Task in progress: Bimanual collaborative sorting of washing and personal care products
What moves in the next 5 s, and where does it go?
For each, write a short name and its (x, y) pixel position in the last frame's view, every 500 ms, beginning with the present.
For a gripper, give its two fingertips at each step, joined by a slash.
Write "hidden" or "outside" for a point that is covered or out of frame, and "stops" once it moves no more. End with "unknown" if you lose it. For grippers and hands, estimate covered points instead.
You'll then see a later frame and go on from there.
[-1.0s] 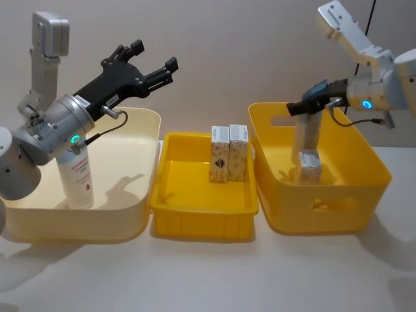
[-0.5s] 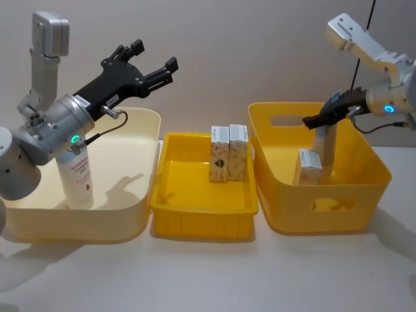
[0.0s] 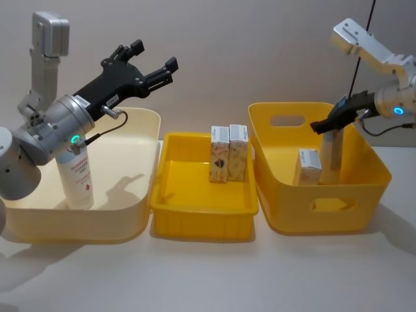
white and blue tube with red print: (333, 143) (332, 142) (331, 141) (323, 136) (309, 127) (315, 129) (334, 139) (343, 153) (351, 161) (356, 164) (354, 175)
robot's right gripper: (315, 127)/(341, 105) (317, 128)/(343, 107) (316, 128)/(342, 106) (306, 121)/(331, 97) (291, 106)/(318, 85) (295, 110)/(321, 88) (316, 125)/(334, 100) (340, 132)/(351, 110) (352, 129)/(356, 119) (357, 122)/(359, 118) (361, 109)/(362, 108)

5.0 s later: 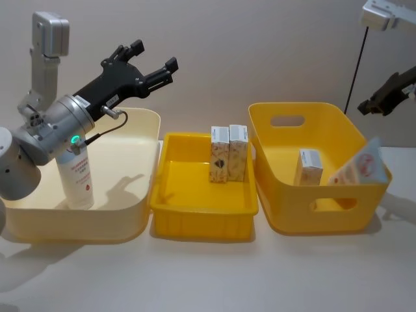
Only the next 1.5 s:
white and blue tube with red print: (354, 175) (338, 180) (323, 186) (314, 189)
small patterned carton with white top: (308, 174) (300, 175) (293, 176) (288, 177)
robot's right gripper: (361, 109)/(362, 108) (361, 116)/(361, 115) stops

